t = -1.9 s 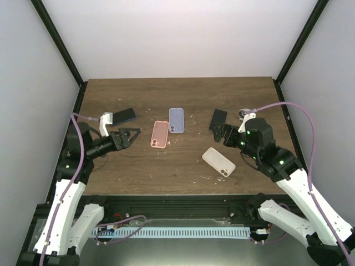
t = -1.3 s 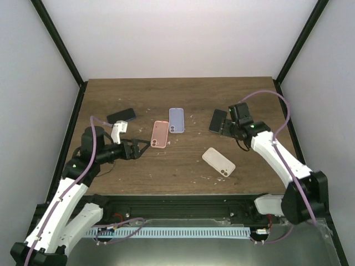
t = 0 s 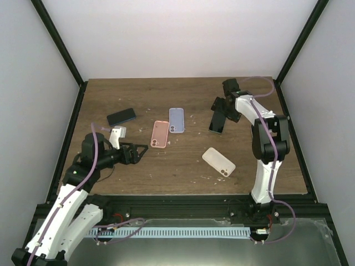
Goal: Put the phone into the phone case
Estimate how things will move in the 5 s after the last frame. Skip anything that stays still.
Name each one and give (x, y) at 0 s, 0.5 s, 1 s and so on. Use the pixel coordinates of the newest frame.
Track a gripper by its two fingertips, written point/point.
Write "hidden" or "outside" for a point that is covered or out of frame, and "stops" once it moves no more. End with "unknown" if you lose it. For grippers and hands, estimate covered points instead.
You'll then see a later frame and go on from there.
black phone with dark edge: (218, 121) (218, 121) (218, 121) (218, 121) (221, 126) (229, 137) (228, 148) (221, 155) stops
beige phone case: (219, 162) (219, 162) (219, 162) (219, 162) (219, 162) (219, 162) (216, 167) (211, 176) (210, 179) stops
robot's left gripper: (133, 145)/(147, 147) (133, 145)/(147, 147) (132, 145)/(147, 147) (131, 144)/(146, 146) (132, 145)/(146, 147) (133, 147)/(147, 147) (136, 147)/(147, 145) (155, 153)/(163, 151) (184, 162)/(190, 162) (190, 171)/(196, 171) (192, 172)/(195, 173)
robot's right gripper: (215, 109)/(232, 118) (211, 114)/(226, 120) (210, 115)/(227, 120) (211, 118)/(227, 123) (213, 121)/(227, 124) (224, 136)/(238, 139) (223, 144)/(238, 147) (213, 154)/(227, 157) (213, 155)/(228, 157) (216, 152)/(231, 155) (216, 153)/(230, 155)

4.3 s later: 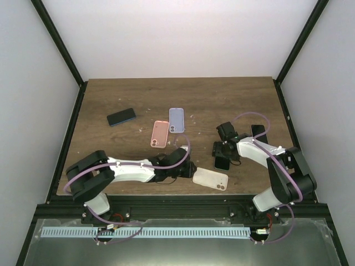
black phone with dark edge: (222, 156) (222, 157) (221, 158) (215, 158) (211, 158) (205, 157) (192, 156) (180, 160) (174, 164) (175, 168) (176, 169)
beige phone case: (210, 179) (210, 179) (209, 178) (196, 176) (183, 173) (177, 171) stops
robot's left gripper: (190, 168)/(196, 169) (193, 173)/(197, 174) (193, 173)/(193, 173) (177, 167)/(177, 167) (166, 169)/(166, 169) (156, 153)/(170, 155) (133, 142)/(148, 136) (138, 156)/(148, 149) (144, 159)/(151, 152) (147, 158)/(152, 152) (151, 161)/(156, 157)
robot's right gripper: (216, 152)/(231, 155) (216, 152)/(230, 155) (214, 154)/(228, 157) (207, 155)/(222, 157) (202, 156)/(216, 157) (198, 155)/(211, 154) (182, 156)/(194, 149) (171, 159)/(180, 148) (166, 169)/(174, 156) (170, 173)/(177, 160) (170, 173)/(177, 161)

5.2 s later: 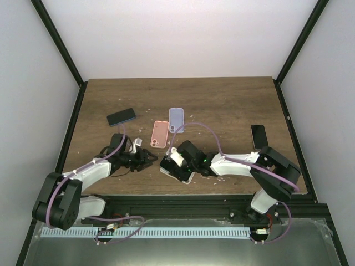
robot's left gripper: (153, 163)/(157, 158) (154, 162)/(158, 158) (155, 160)/(160, 157) (158, 160)/(162, 158) (162, 164)/(165, 162) (161, 166)/(164, 164) (160, 163)/(165, 160) (161, 165)/(163, 164) (162, 164)/(163, 164) (161, 166)/(165, 165) (164, 165)/(166, 164)
robot's right gripper: (170, 173)/(177, 161) (169, 172)/(178, 157) (172, 161)/(186, 155) (189, 171)/(202, 174) (187, 173)/(197, 177) (186, 170)/(194, 173) (190, 168)/(199, 170) (189, 172)/(195, 173) (190, 172)/(194, 173) (189, 172)/(194, 175) (188, 176)/(192, 178)

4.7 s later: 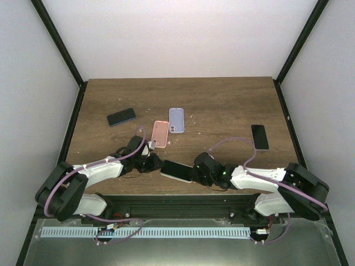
black phone with dark edge: (177, 171) (175, 171) (174, 171) (173, 171) (175, 171) (177, 171) (173, 174) (170, 176) (169, 176) (166, 177) (162, 178)
beige phone case: (177, 171) (175, 171) (174, 172) (173, 172) (175, 171) (177, 172) (173, 175) (170, 176) (169, 177) (166, 178) (163, 178)
robot's left gripper: (162, 165)/(164, 164) (165, 165)/(166, 165) (159, 160)/(165, 158) (154, 169)/(161, 166) (158, 168)/(161, 167) (162, 161)/(167, 159) (161, 171)/(164, 169) (160, 172)/(163, 170) (157, 173)/(161, 170) (158, 174)/(160, 172) (155, 177)/(159, 174)
robot's right gripper: (189, 174)/(194, 176) (186, 176)/(190, 178) (184, 180)/(192, 182) (179, 159)/(191, 156) (174, 164)/(185, 161) (176, 170)/(186, 169) (173, 168)/(181, 171) (169, 167)/(176, 171) (172, 169)/(183, 171) (164, 169)/(173, 172) (163, 170)/(170, 173)

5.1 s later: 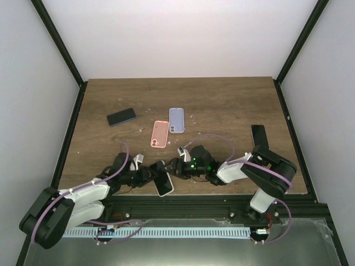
black phone with dark edge: (161, 178) (161, 180) (162, 177) (164, 172) (166, 171) (165, 174) (166, 171) (168, 162) (170, 154) stops
beige phone case: (162, 178) (161, 180) (162, 177) (164, 172) (166, 171) (165, 174) (166, 171) (168, 162) (170, 154) stops
robot's left gripper: (154, 178)/(158, 175) (154, 178)/(158, 175) (153, 178)/(158, 174) (150, 160)/(155, 157) (155, 158)/(155, 158) (156, 159)/(156, 159) (158, 160)/(158, 161) (157, 161)/(156, 161) (158, 165)/(158, 165) stops
robot's right gripper: (161, 169)/(168, 172) (162, 173)/(166, 174) (164, 172)/(165, 172) (170, 166)/(170, 166) (170, 166)/(171, 166) (170, 169)/(170, 167) (168, 165)/(169, 165) (171, 156)/(171, 156) (177, 144)/(178, 144) stops

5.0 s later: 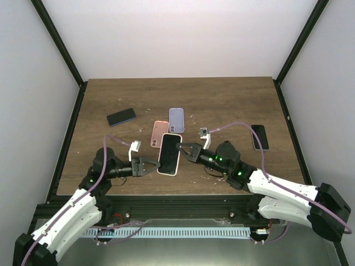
black phone with dark edge: (170, 154) (191, 138) (197, 134) (202, 132) (203, 134) stops
beige phone case: (170, 155) (191, 138) (197, 134) (202, 132) (203, 134) stops
robot's left gripper: (159, 166)/(160, 165) (150, 156)/(158, 158) (145, 153)/(156, 157) (142, 154)/(154, 159) stops
robot's right gripper: (177, 145)/(178, 145) (197, 129)/(198, 129) (206, 126)/(207, 127) (206, 123)/(207, 124) (211, 120)/(221, 123) (233, 117)/(252, 121) (247, 122)/(265, 129) (250, 128)/(268, 134) (248, 130)/(266, 136) (247, 131)/(265, 138) (248, 134)/(265, 140)

